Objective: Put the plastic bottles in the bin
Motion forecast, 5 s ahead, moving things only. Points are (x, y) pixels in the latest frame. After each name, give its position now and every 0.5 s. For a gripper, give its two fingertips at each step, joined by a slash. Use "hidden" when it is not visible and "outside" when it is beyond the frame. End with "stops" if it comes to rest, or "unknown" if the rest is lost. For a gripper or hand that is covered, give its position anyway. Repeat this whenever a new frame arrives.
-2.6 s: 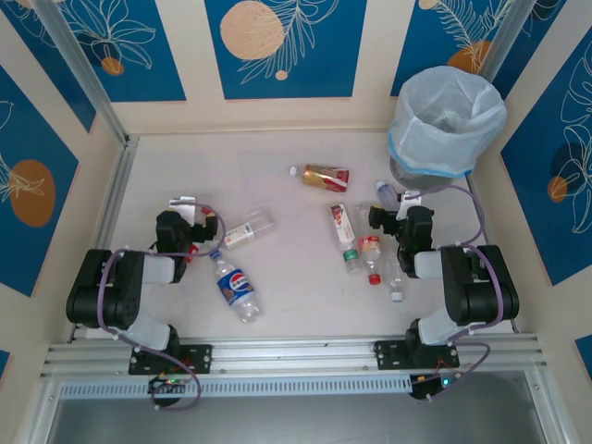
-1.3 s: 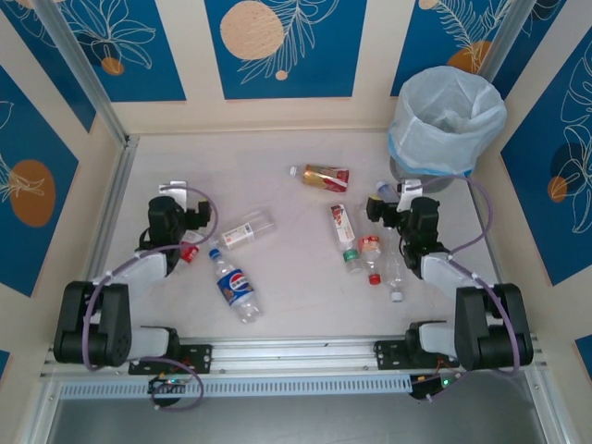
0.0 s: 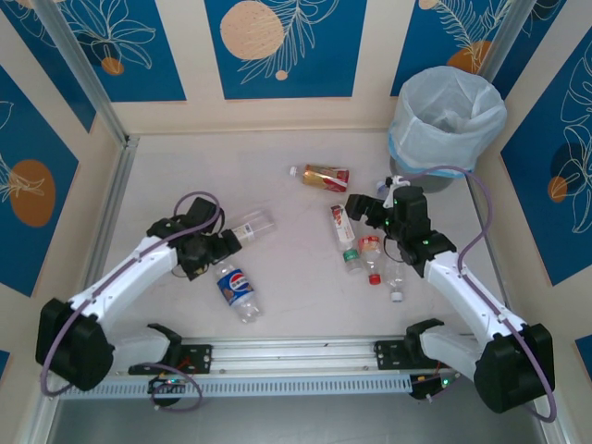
Pepsi bottle with blue cap: (235, 287) (230, 292) (231, 293) (231, 292) (236, 283) (257, 250) (275, 228) (280, 227) (280, 229) (280, 227) (279, 222)
robot's left gripper: (203, 268)/(233, 250) (204, 286)/(232, 267) (211, 282)/(236, 265) (214, 286)/(233, 274) (220, 273)/(240, 263) (248, 231)/(267, 226) (271, 209)/(289, 205) (274, 212)/(292, 208) (275, 215)/(292, 211) (276, 212)/(298, 206) (274, 211)/(299, 201)
robot's right gripper: (353, 199)/(382, 205) (344, 203)/(374, 205) (344, 203)/(374, 205) (344, 204)/(375, 206) (338, 208)/(367, 209) (305, 244)/(327, 244) (267, 248)/(288, 243) (258, 242)/(278, 236) (267, 241)/(277, 239) (271, 233)/(278, 232) (271, 230)/(277, 228)

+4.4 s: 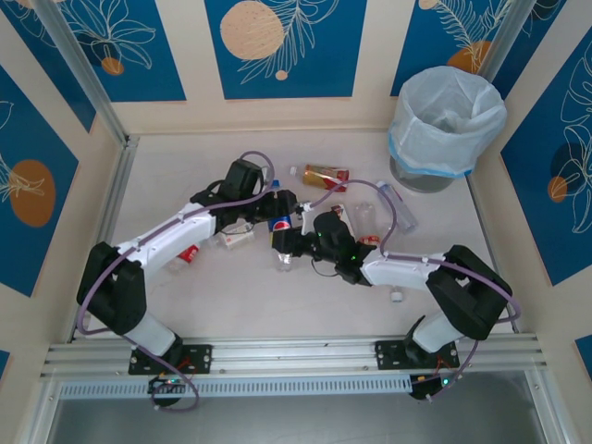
Pepsi bottle with blue cap: (280, 228) (279, 223) (277, 221) (280, 232) (314, 208) (366, 154) (406, 95) (442, 65) (427, 74) hidden hidden
robot's left gripper: (276, 213)/(297, 207) (274, 212)/(300, 203) (274, 209)/(294, 196) (271, 193)/(290, 179) (227, 183)/(256, 172) (194, 211)/(227, 199) (202, 214)/(234, 207) (204, 219)/(236, 212) stops
robot's right gripper: (271, 236)/(279, 234) (271, 230)/(277, 229) (269, 230)/(275, 228) (274, 245)/(279, 243) (306, 234)/(312, 233) (354, 164)/(362, 163) (399, 102)/(407, 103) (425, 69)/(435, 69) (425, 81)/(436, 79) (428, 86)/(453, 83) (423, 83)/(460, 84)

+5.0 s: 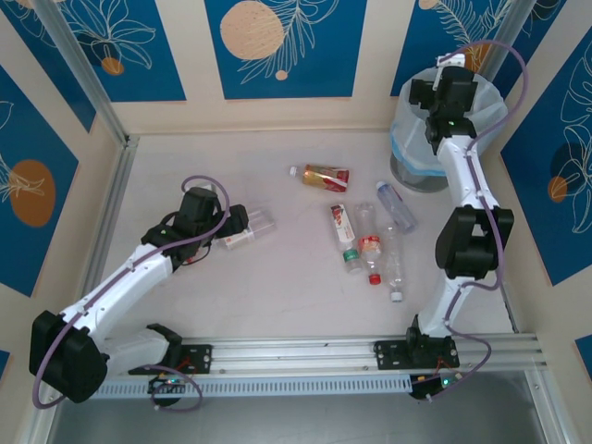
red-capped bottle with red and white label: (188, 245) (188, 245) (188, 245) (188, 245) (190, 245) (194, 247) (192, 249) (191, 251) (191, 246) (195, 227) (226, 215)
robot's left gripper: (207, 222)/(239, 214) (198, 224)/(230, 214) (175, 228)/(206, 214) (160, 237)/(188, 220) (171, 249)/(196, 232) (188, 262)/(214, 247) (192, 282)/(222, 271) (192, 280)/(220, 268) (192, 274)/(211, 268) (187, 262)/(208, 257) (218, 243)/(239, 245)
robot's right gripper: (423, 82)/(460, 84) (400, 96)/(437, 102) (342, 135)/(374, 131) (316, 168)/(345, 162) (309, 179)/(336, 171) (309, 182)/(336, 176) (306, 182)/(333, 178) (307, 182)/(335, 178) (308, 182)/(335, 178) (309, 183)/(336, 180) (323, 185)/(350, 190)

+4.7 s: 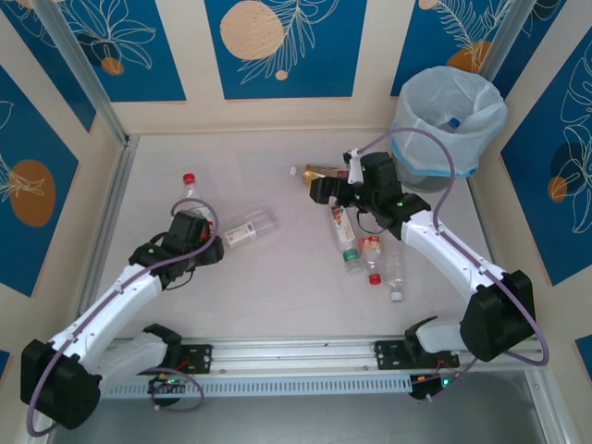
red-capped bottle with red and white label: (199, 216) (249, 215) (277, 218) (294, 222) (294, 221) (295, 222) (306, 212) (324, 188) (360, 129) (408, 113) (440, 109)
robot's left gripper: (195, 251)/(215, 247) (235, 243)/(255, 249) (267, 244)/(284, 256) (272, 244)/(288, 257) (273, 242)/(289, 256) (273, 242)/(289, 256) (269, 236)/(297, 257) (259, 227)/(289, 243) (238, 230)/(271, 237) (236, 233)/(269, 237) (233, 235)/(267, 238)
robot's right gripper: (314, 186)/(342, 186) (325, 186)/(348, 193) (313, 184)/(327, 193) (304, 183)/(314, 190) (306, 183)/(310, 186) (307, 184)/(311, 187) (316, 178)/(320, 181) (343, 157)/(349, 158) (375, 106)/(385, 104) (444, 55)/(459, 55) (434, 72)/(447, 71)

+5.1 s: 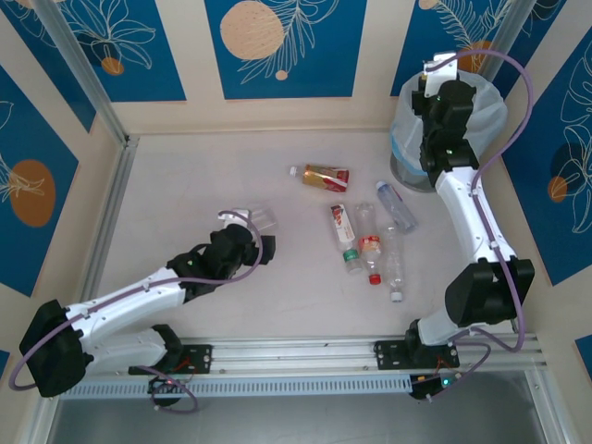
red-capped bottle with red and white label: (438, 111) hidden (431, 128) hidden hidden hidden (431, 129) stops
robot's left gripper: (233, 234)/(267, 237) (233, 236)/(267, 236) (228, 237)/(261, 236) (223, 240)/(256, 236) (213, 241)/(246, 234) (211, 241)/(242, 232) (207, 225)/(239, 218) (215, 222)/(243, 215) (222, 219)/(249, 213) (228, 230)/(254, 223) (235, 239)/(263, 236)
robot's right gripper: (433, 75)/(446, 73) (434, 95)/(445, 94) (433, 99)/(454, 100) (416, 97)/(454, 100) (407, 100)/(446, 105) (396, 112)/(432, 119) (362, 157)/(392, 160) (357, 182)/(385, 188) (358, 202)/(386, 210) (349, 228)/(377, 236) (335, 246)/(362, 251)

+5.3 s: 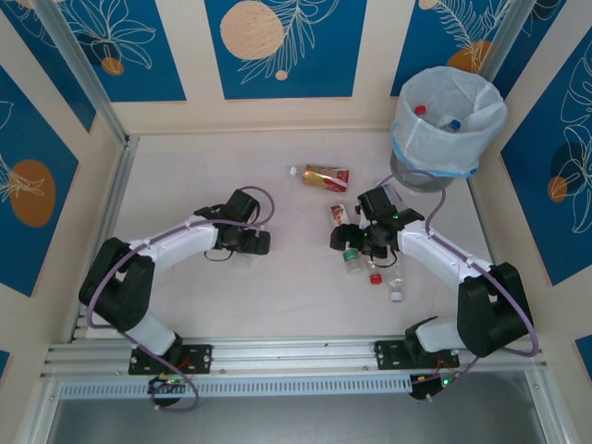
clear bottle with white label: (249, 234) (249, 235) (249, 235) (250, 233) (257, 222) (277, 215) (292, 217) (299, 220) (306, 223) (310, 225) (311, 225)
robot's left gripper: (230, 243)/(261, 246) (230, 242)/(260, 248) (235, 243)/(257, 248) (236, 242)/(257, 247) (242, 235)/(262, 240) (258, 229)/(276, 237) (281, 234)/(296, 247) (286, 230)/(301, 246) stops
robot's right gripper: (336, 244)/(364, 249) (337, 243)/(367, 249) (336, 241)/(366, 246) (336, 232)/(365, 238) (330, 224)/(358, 233) (322, 215)/(345, 226) (311, 204)/(325, 214) (308, 208)/(323, 217) (309, 207)/(321, 213) stops

